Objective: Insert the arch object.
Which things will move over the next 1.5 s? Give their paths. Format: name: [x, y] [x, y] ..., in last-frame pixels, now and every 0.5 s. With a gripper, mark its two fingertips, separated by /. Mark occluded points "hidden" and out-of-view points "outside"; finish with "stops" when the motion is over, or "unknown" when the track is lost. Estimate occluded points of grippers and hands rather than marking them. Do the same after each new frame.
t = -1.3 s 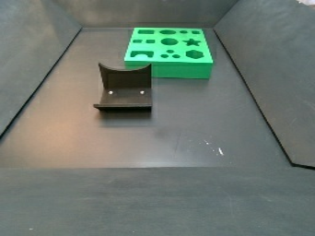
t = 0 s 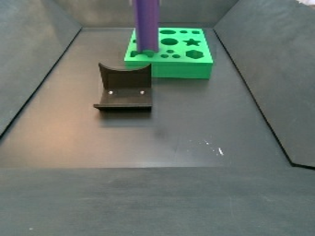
purple arch peg: [147, 21] [139, 25] [139, 25] [140, 29]
robot gripper: [131, 5]/[160, 5] [123, 7]/[153, 7] [123, 8]/[153, 9] [125, 17]/[154, 18]

